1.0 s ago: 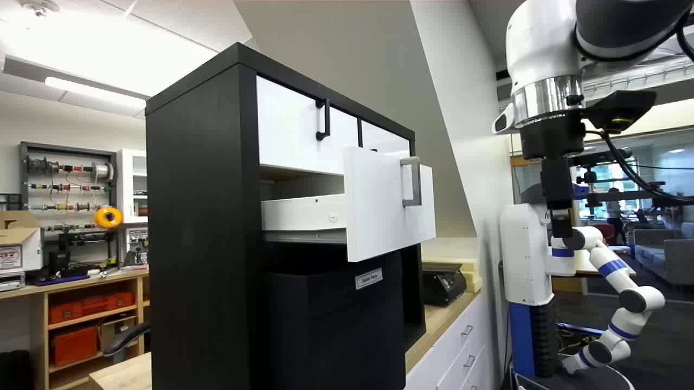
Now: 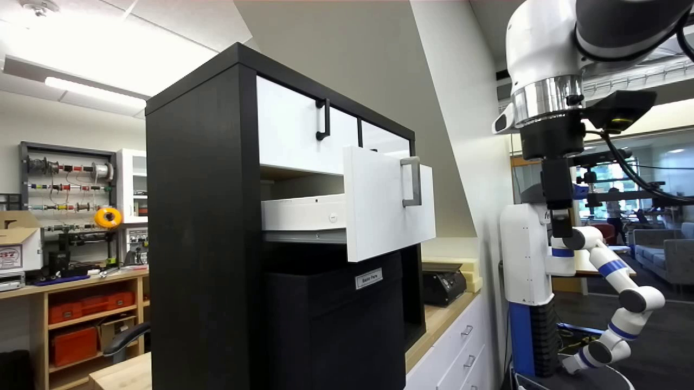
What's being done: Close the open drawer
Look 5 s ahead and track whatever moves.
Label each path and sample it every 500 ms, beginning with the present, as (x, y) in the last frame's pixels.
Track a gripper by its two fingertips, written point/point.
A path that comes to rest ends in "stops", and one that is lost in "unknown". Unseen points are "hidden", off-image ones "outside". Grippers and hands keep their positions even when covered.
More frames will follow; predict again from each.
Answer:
white drawer with gray handle: (360, 206) (360, 206) (360, 206) (360, 206) (360, 206) (360, 206) (360, 206) (360, 206) (360, 206) (357, 206) (344, 207)
gripper: (560, 230)/(562, 237) (559, 230)/(561, 237) (540, 224)/(537, 229) (497, 211)/(480, 213) (455, 198)/(432, 195) (440, 186)/(418, 184) (430, 186)/(411, 185) (417, 190)/(410, 190) (413, 191)/(411, 191) (412, 190)/(409, 190) (389, 192)/(386, 192)

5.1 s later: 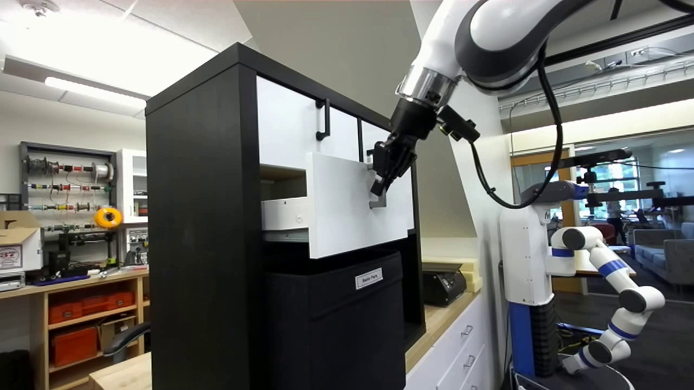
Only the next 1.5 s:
white drawer with gray handle: (339, 207) (322, 208) (311, 209) (310, 209)
gripper: (379, 193)/(376, 193) (345, 197)/(341, 197) (328, 200)/(324, 200) (342, 206)/(329, 208)

